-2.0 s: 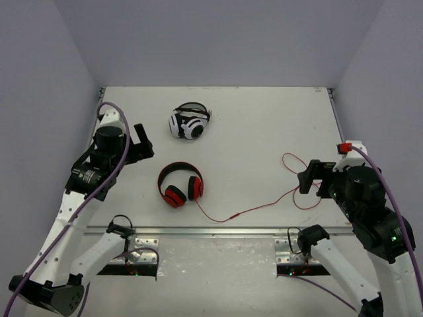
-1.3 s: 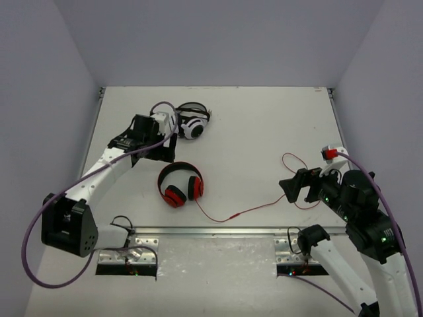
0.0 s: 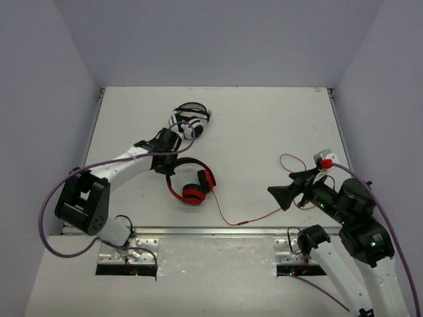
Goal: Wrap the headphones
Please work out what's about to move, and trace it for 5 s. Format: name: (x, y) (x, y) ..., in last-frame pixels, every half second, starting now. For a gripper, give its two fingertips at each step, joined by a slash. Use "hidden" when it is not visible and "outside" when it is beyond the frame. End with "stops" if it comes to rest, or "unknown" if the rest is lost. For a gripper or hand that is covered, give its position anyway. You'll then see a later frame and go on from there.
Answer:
red headphones: (192, 182) (190, 172) (188, 158) (188, 154) (175, 141) (176, 148) (191, 174) (210, 188) (213, 192) (216, 194) (220, 193)
red headphone cable: (276, 199) (275, 195) (270, 181) (269, 179) (263, 179) (264, 179) (267, 172) (259, 173) (257, 172) (257, 171) (258, 174)
robot's left gripper: (171, 174)/(171, 174) (165, 163)/(167, 163) (161, 150)/(162, 150) (161, 146)/(161, 146) (144, 132)/(145, 132) (144, 140)/(145, 140) (171, 163)/(171, 163) (190, 171)/(190, 171) (195, 177)/(195, 177) (195, 174)/(195, 174) (201, 172)/(201, 172)
robot's right gripper: (269, 187)/(288, 175) (249, 176)/(263, 166) (225, 189)/(233, 180) (226, 186)/(234, 170) (234, 190)/(238, 183) (248, 169)/(248, 169) (247, 131)/(247, 131) (235, 134)/(235, 134) (228, 127)/(228, 127) (225, 131)/(225, 131) (224, 135)/(224, 135)

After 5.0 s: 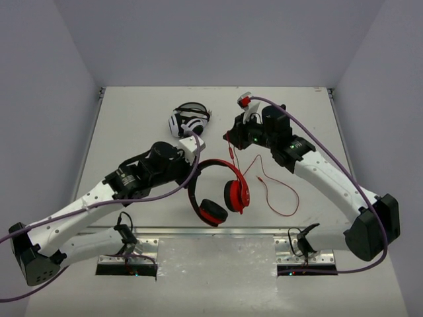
red headphones: (220, 193) (216, 171) (210, 140) (206, 99) (197, 79) (178, 67) (180, 102) (198, 148) (212, 165) (218, 165) (209, 147)
red headphone cable: (258, 174) (258, 173) (255, 173) (232, 166) (215, 174) (205, 177) (209, 184) (231, 187) (237, 183) (244, 174) (234, 167)
robot's left gripper: (201, 172)/(201, 172) (191, 152)/(192, 153) (185, 124)/(186, 125) (173, 96)/(174, 96) (160, 83)/(161, 83) (145, 75)/(146, 75) (148, 116)/(148, 115) (173, 152)/(174, 152) (192, 157)/(193, 157) (192, 154)/(193, 154) (177, 135)/(178, 135)
robot's right gripper: (224, 135)/(224, 135) (215, 141)/(215, 141) (200, 141)/(200, 140) (194, 156)/(194, 156) (190, 183)/(190, 183) (189, 199)/(189, 199) (184, 193)/(184, 193) (206, 155)/(206, 155) (227, 135)/(227, 135) (248, 121)/(248, 121) (230, 129)/(230, 129)

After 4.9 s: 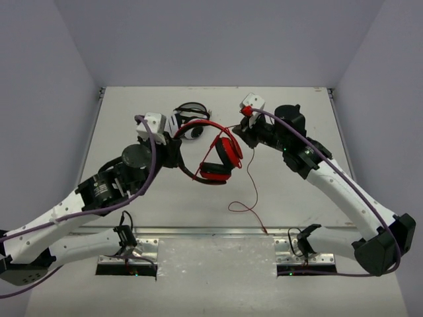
red headphones: (211, 153) (200, 120) (191, 96) (185, 92) (178, 87) (163, 87) (150, 91) (161, 122) (178, 155) (194, 170) (201, 166)
red headphone cable: (238, 172) (215, 142) (198, 126) (192, 131) (187, 136) (176, 137) (162, 137) (172, 152) (188, 166) (206, 163) (222, 153)
robot's left gripper: (179, 139)/(180, 140) (171, 107)/(172, 107) (171, 60)/(172, 60) (162, 62)/(163, 62) (156, 102)/(157, 102) (132, 97)/(133, 96) (130, 109)/(130, 108) (145, 141)/(145, 140) (156, 161)/(157, 161) (170, 165)/(171, 165) (176, 161)/(177, 161)
robot's right gripper: (234, 129)/(234, 129) (214, 127)/(214, 126) (194, 162)/(194, 162) (186, 188)/(186, 188) (182, 193)/(182, 193) (188, 205)/(188, 205) (174, 211)/(174, 211) (159, 185)/(159, 185) (175, 167)/(175, 167) (203, 136)/(203, 136) (233, 112)/(233, 112)

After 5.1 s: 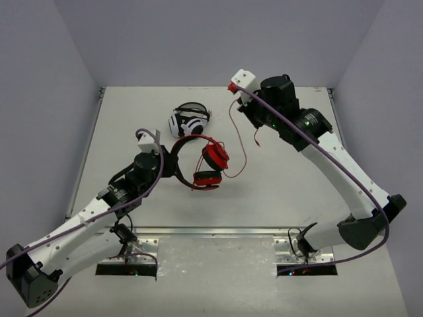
red headphones: (202, 163) (195, 168) (195, 166) (195, 165) (195, 164) (195, 163) (198, 169) (199, 177) (194, 161) (186, 142) (177, 128)
red headphone cable: (225, 151) (225, 169) (223, 168) (222, 168) (223, 166) (223, 163) (222, 156) (222, 161) (215, 161) (196, 161) (181, 155)
robot's left gripper: (176, 157)/(177, 157) (167, 163)/(168, 162) (163, 158)/(163, 158) (167, 158)/(167, 158) (168, 156)/(169, 156) (166, 155)/(167, 155) (171, 163)/(172, 163) (174, 169)/(175, 169) (165, 150)/(165, 150) (157, 132)/(158, 132) (138, 120)/(139, 120)
robot's right gripper: (246, 110)/(246, 110) (253, 136)/(264, 129) (236, 162)/(247, 148) (219, 168)/(225, 152) (211, 158)/(212, 155) (216, 147)/(216, 147) (233, 109)/(233, 109) (234, 121)/(234, 121) (208, 139)/(208, 139) (176, 149)/(176, 149) (178, 163)/(178, 163)

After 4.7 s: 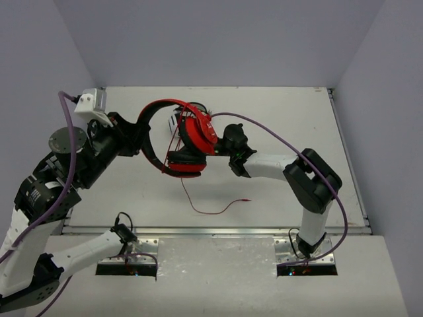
red headphones: (180, 138) (175, 123) (170, 108) (164, 95) (170, 116) (181, 139) (199, 166) (213, 168) (211, 168) (209, 151) (199, 131)
red headphone cable: (184, 160) (180, 152) (175, 144) (171, 138) (177, 152) (188, 164) (205, 172) (220, 169) (220, 168) (204, 146) (194, 129)
robot's left gripper: (149, 125)/(150, 126) (139, 114)/(140, 113) (135, 105)/(136, 105) (127, 100)/(127, 100) (138, 101)/(139, 101) (150, 154)/(151, 154) (170, 164)/(170, 164) (185, 160)/(186, 161) (184, 162)/(184, 162) (178, 133)/(178, 134) (170, 120)/(171, 120)
robot's right gripper: (172, 157)/(172, 157) (176, 169)/(176, 169) (169, 180)/(169, 180) (171, 188)/(171, 188) (168, 200)/(168, 200) (190, 176)/(190, 176) (209, 149)/(209, 149) (226, 136)/(226, 136) (222, 144)/(222, 144) (202, 141)/(203, 139) (192, 138)/(192, 137)

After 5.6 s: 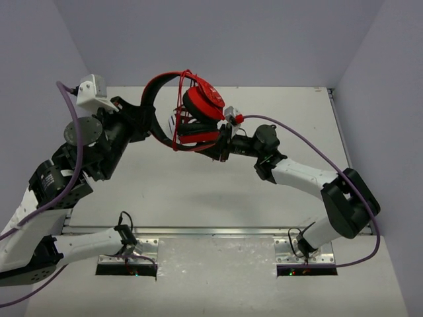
red headphones: (187, 111) (180, 106) (178, 107) (179, 110) (177, 113) (175, 115) (172, 111) (183, 97) (194, 98) (195, 126) (201, 145)
red headphone cable: (183, 114) (176, 109) (175, 108) (175, 110) (172, 112) (170, 114) (166, 112) (179, 103) (191, 105) (193, 129) (201, 147)
robot's left gripper: (151, 108)/(152, 107) (144, 106)/(145, 106) (140, 106)/(140, 106) (144, 111)/(145, 110) (143, 112)/(144, 112) (142, 114)/(143, 113) (140, 113)/(141, 113) (145, 102)/(146, 102) (154, 94)/(155, 94) (159, 129)/(160, 129) (183, 148)/(184, 148)
robot's right gripper: (194, 149)/(194, 149) (194, 152)/(194, 152) (192, 156)/(193, 154) (191, 155)/(193, 149) (190, 148)/(194, 138) (195, 136)/(197, 131) (197, 133)/(197, 133) (187, 155)/(187, 155) (185, 167)/(185, 167) (195, 161)/(195, 161) (204, 172)/(204, 172)

